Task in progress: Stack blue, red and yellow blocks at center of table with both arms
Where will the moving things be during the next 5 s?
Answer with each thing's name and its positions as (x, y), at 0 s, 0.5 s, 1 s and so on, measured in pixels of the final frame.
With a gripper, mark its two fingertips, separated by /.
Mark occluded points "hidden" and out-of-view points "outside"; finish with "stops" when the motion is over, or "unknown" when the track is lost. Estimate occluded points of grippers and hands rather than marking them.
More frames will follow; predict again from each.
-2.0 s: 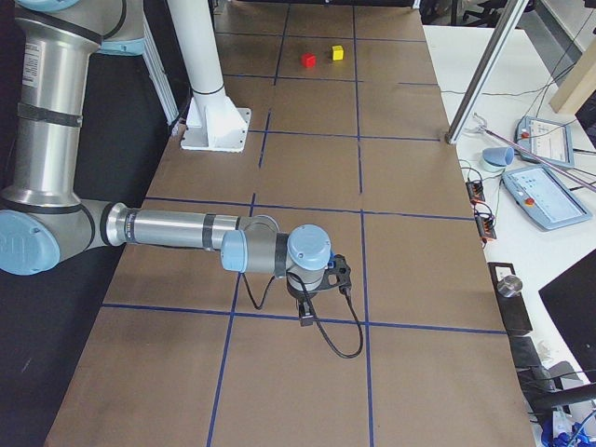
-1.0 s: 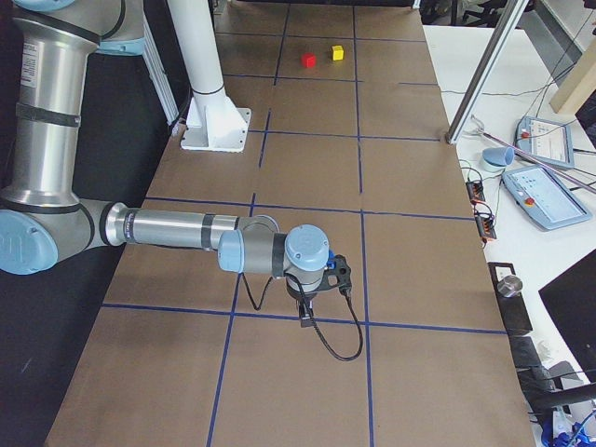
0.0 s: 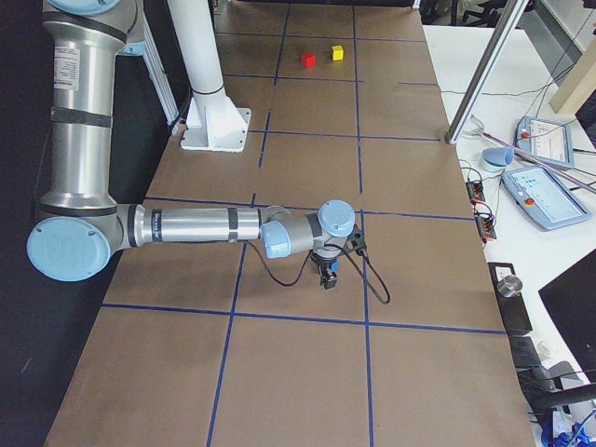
blue block: (326, 263) (326, 263) (328, 258) (331, 253) (329, 216) (326, 162) (324, 125) (325, 124) (324, 126) stops
robot's right gripper: (311, 257)/(322, 283) (321, 243)/(332, 266) (322, 250)/(334, 272) (324, 251)/(334, 269) (334, 204)/(340, 217) (326, 140)/(326, 151) (327, 119)/(325, 129) (328, 119)/(325, 128) (325, 124)/(323, 132) (324, 122)/(322, 134) (325, 113)/(323, 129)

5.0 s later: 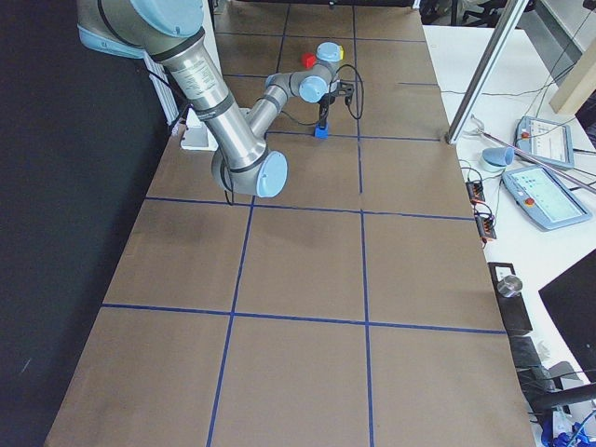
robot's left gripper: outside/(330, 6) (330, 21)/(329, 28) (318, 37)/(325, 44) (309, 44)/(319, 52) (304, 49)/(314, 56) (303, 51)/(312, 58) (301, 52)/(311, 60) (305, 60)/(310, 64) (313, 74)/(318, 77) (315, 90)/(316, 95) (322, 105)/(323, 111)
robot's right gripper: (325, 113)/(323, 129) (326, 114)/(324, 133) (324, 118)/(323, 138) (323, 120)/(322, 139) (322, 120)/(321, 139) (323, 120)/(322, 139) (323, 121)/(321, 140) (323, 122)/(321, 142) (320, 133)/(319, 153) (321, 156)/(321, 177) (320, 164)/(322, 185)

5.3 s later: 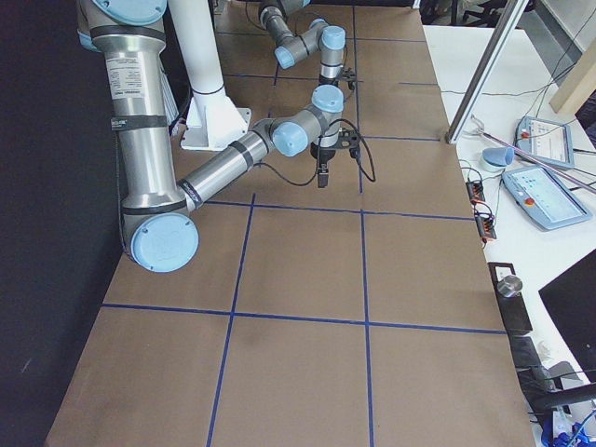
robot's left gripper: (324, 111)/(324, 118) (322, 114)/(322, 121) (320, 115)/(321, 123) (323, 110)/(324, 123) (322, 89)/(322, 100) (330, 52)/(326, 62) (336, 27)/(336, 37) (337, 25)/(340, 35) (333, 30)/(337, 40) (334, 35)/(338, 45) (335, 37)/(339, 46)

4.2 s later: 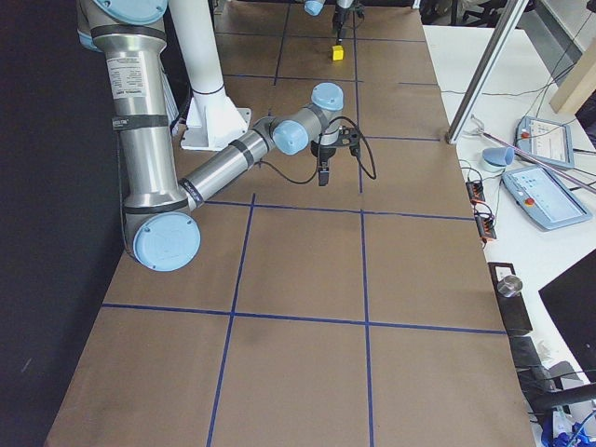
robot's left gripper: (333, 32)/(337, 42) (334, 36)/(338, 45) (335, 37)/(340, 46) (336, 40)/(341, 49) (333, 47)/(338, 55) (335, 55)/(337, 60) (344, 59)/(346, 64) (327, 81)/(329, 87) (326, 95)/(325, 102) (323, 104)/(320, 111) (321, 104)/(318, 112)

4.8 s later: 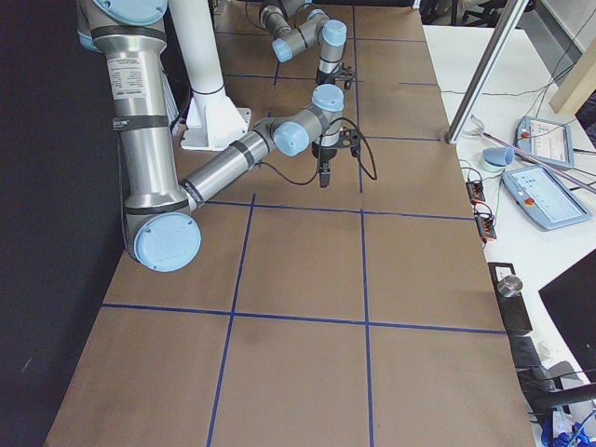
robot's left gripper: (321, 104)/(318, 112) (322, 101)/(318, 113) (323, 82)/(318, 94) (325, 45)/(318, 55) (338, 2)/(330, 11) outside outside outside outside outside outside
robot's right gripper: (322, 164)/(323, 186) (322, 164)/(323, 186) (323, 166)/(324, 187) (327, 185)/(330, 208) (325, 222)/(330, 249) (316, 255)/(323, 285) (307, 264)/(313, 295) (301, 269)/(306, 300) stops

